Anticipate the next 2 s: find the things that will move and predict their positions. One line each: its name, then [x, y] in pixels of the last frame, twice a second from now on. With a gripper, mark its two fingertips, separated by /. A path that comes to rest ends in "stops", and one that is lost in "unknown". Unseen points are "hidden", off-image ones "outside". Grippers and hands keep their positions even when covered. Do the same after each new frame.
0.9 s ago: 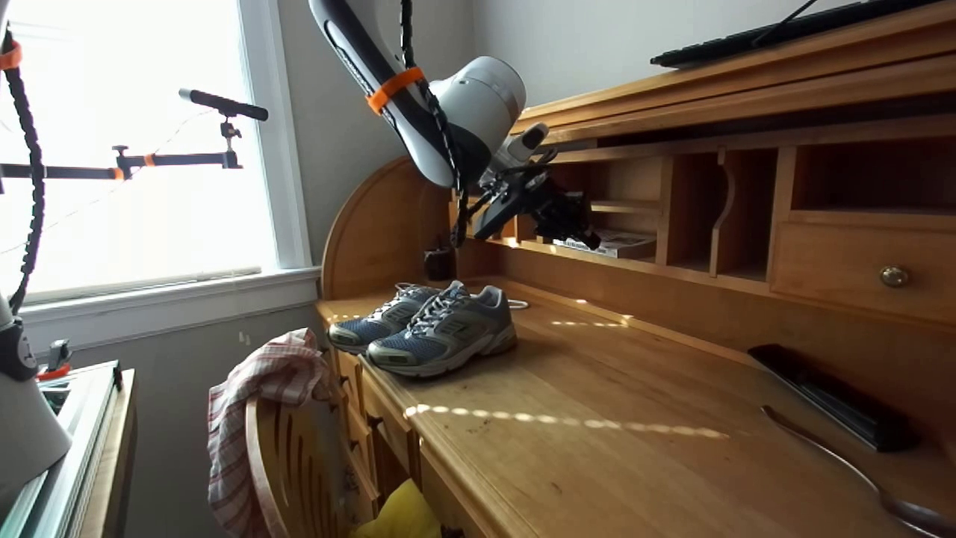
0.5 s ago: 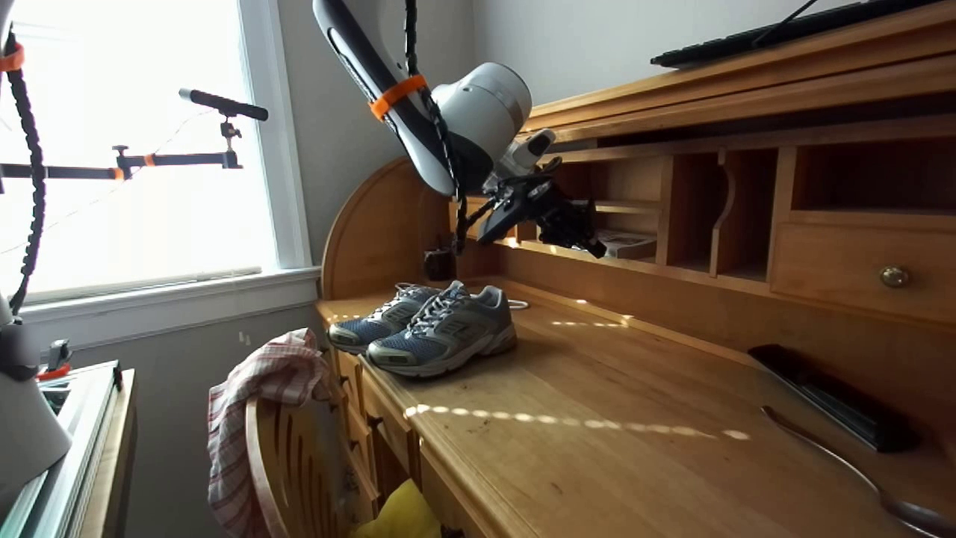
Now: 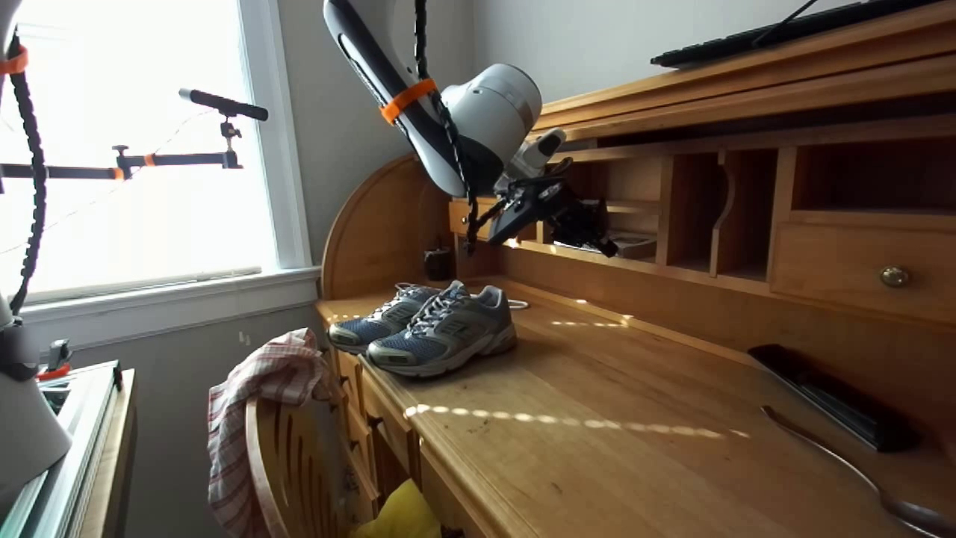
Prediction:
gripper: [614, 252]/[614, 252] [610, 256]/[610, 257] [562, 259]/[562, 259] [491, 292]/[491, 292] [458, 248]/[458, 248]

